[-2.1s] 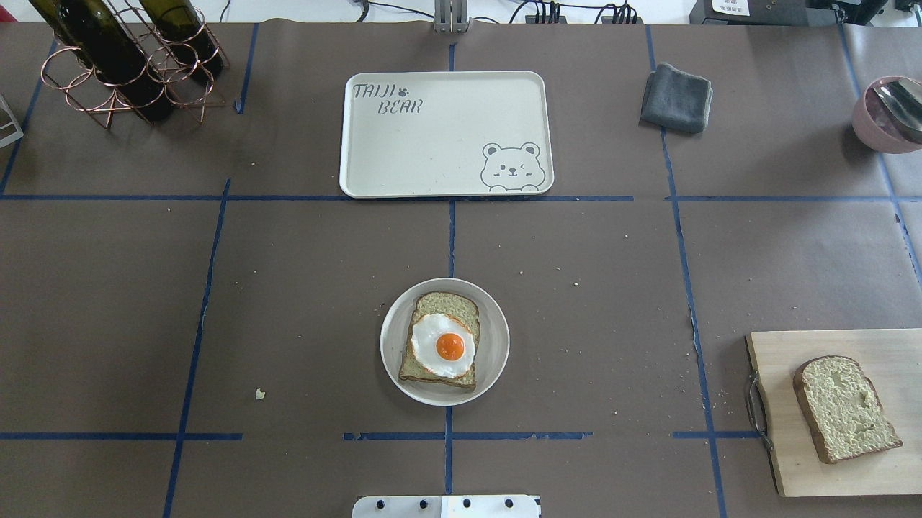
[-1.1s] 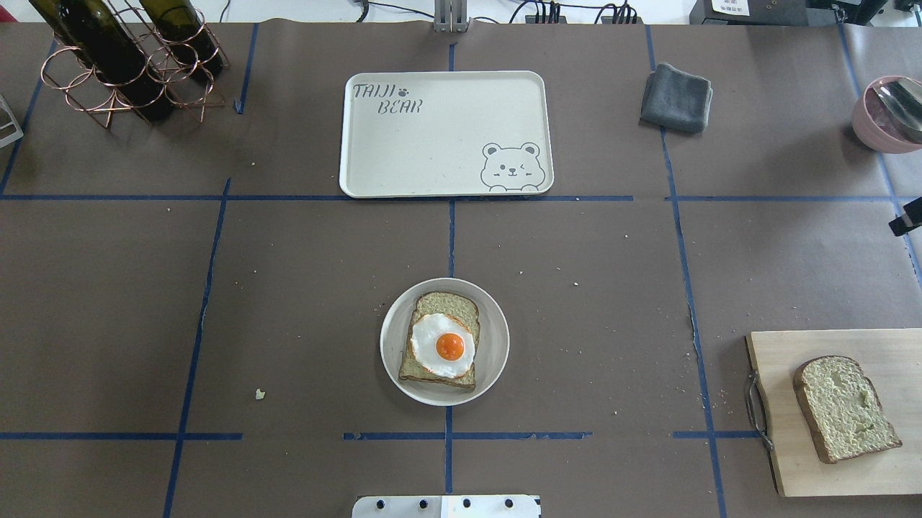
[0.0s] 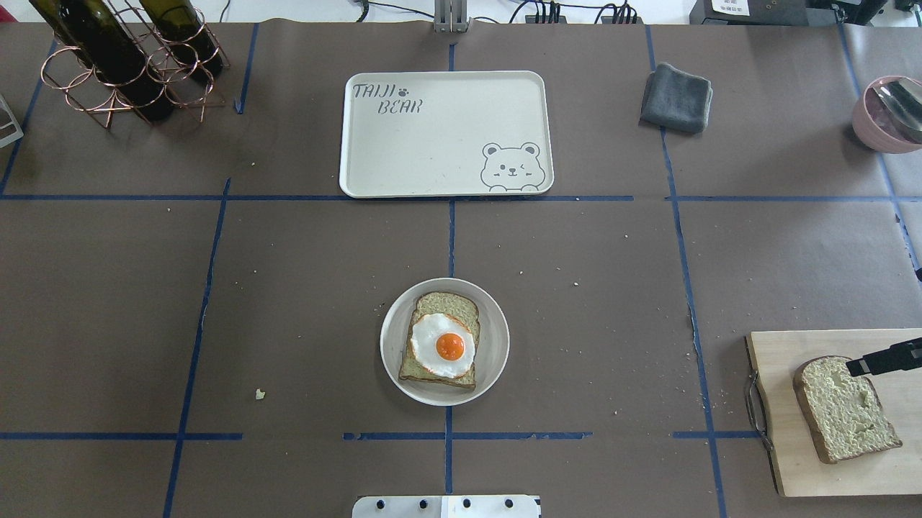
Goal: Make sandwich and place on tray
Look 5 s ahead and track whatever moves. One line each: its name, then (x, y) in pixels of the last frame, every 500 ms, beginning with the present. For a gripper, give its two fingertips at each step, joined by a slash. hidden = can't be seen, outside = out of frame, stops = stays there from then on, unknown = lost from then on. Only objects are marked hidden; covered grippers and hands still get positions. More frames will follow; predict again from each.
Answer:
plain bread slice: (846, 409) (846, 409) (846, 409) (844, 409) (843, 409) (840, 407) (800, 372) (747, 341) (592, 343) (481, 348) (453, 346)
robot's right gripper: (857, 367)/(895, 357) (858, 384)/(892, 377) (859, 392)/(891, 389) (865, 396)/(894, 394) (868, 398)/(888, 397) (868, 398)/(872, 397) (861, 385)/(864, 385) (790, 332)/(793, 332) (626, 326)/(629, 328) (509, 351)/(512, 353) (482, 346)/(486, 347)

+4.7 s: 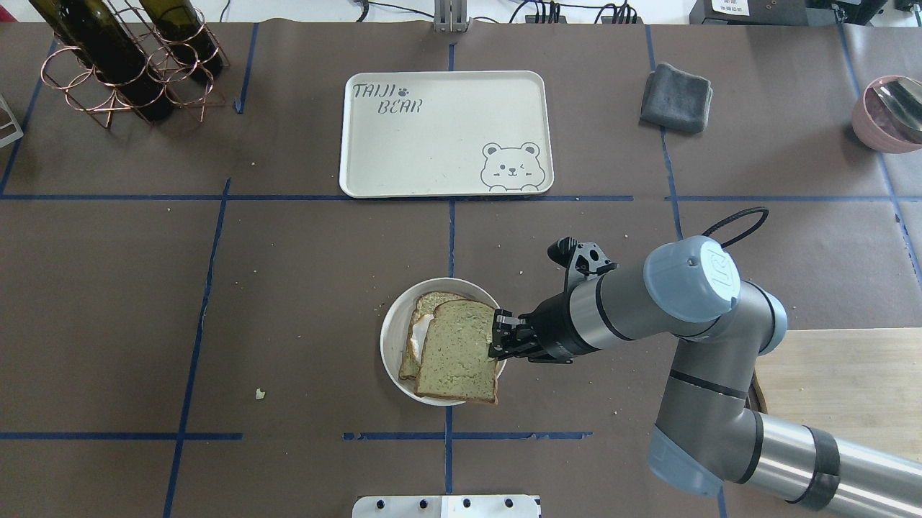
plain bread slice: (460, 351) (448, 342) (440, 335) stops
robot's left gripper: outside outside outside outside outside outside (77, 221)/(117, 224) (234, 270)/(281, 261) (318, 309)/(366, 298) (350, 326)/(378, 321) (368, 336)/(387, 333)
robot's right gripper: (496, 350)/(500, 352) (478, 343)/(482, 345) (478, 334)/(481, 336) (476, 337)/(480, 339) (465, 335)/(486, 345) (471, 307)/(518, 330) (519, 283)/(567, 301) (601, 252)/(647, 264) (676, 232)/(721, 241) (733, 230)/(778, 229) (775, 223)/(822, 212)

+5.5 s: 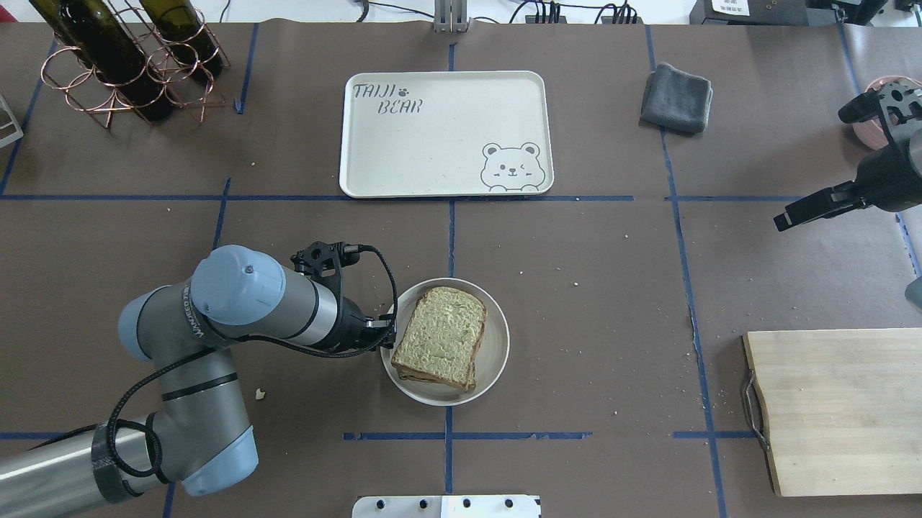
plain bread slice: (439, 337) (439, 337) (439, 337) (443, 336) (447, 308) (451, 250) (453, 196) (455, 162) (458, 127) (454, 115) (450, 113)
round white plate: (445, 341) (445, 341) (445, 341) (448, 341) (450, 318) (452, 261) (454, 206) (455, 171) (456, 136) (452, 124) (448, 122)
egg-topped bread slice: (439, 341) (439, 341) (439, 341) (443, 341) (447, 317) (453, 262) (456, 209) (458, 174) (459, 139) (456, 126) (453, 124)
robot's left gripper: (377, 345)/(394, 343) (381, 350)/(394, 348) (388, 351)/(399, 350) (393, 350)/(397, 350) (399, 337)/(403, 336) (404, 298)/(407, 296) (416, 227)/(418, 224) (413, 179)/(414, 177) (427, 170)/(428, 167) (425, 163)/(426, 161) (423, 162)/(426, 157)

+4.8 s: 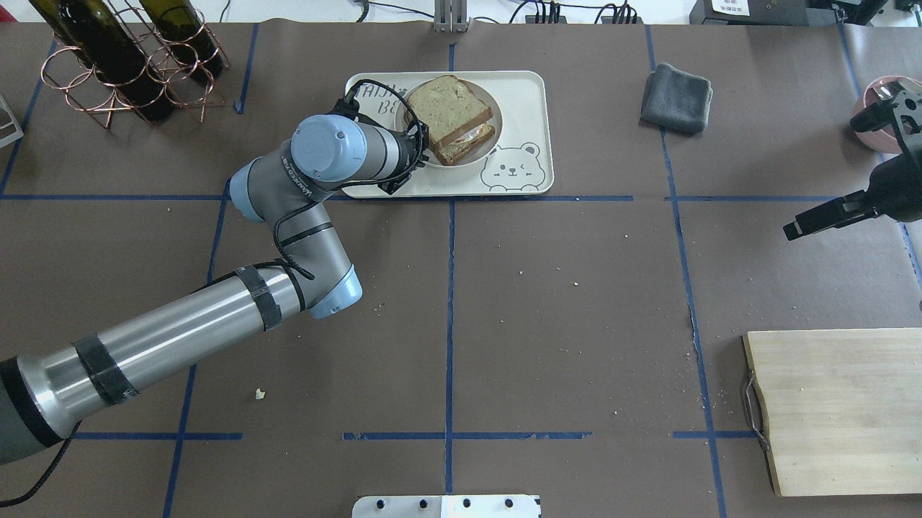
robot's left gripper: (423, 162)/(425, 158) (421, 164)/(430, 150) (404, 165)/(414, 152) (325, 198)/(340, 188) (142, 208)/(164, 207) outside outside outside outside outside outside
robot's right gripper: (792, 232)/(840, 219) (793, 232)/(840, 219) (793, 231)/(841, 219) (802, 223)/(849, 212) (828, 217)/(876, 207) (913, 205)/outside outside outside outside outside outside

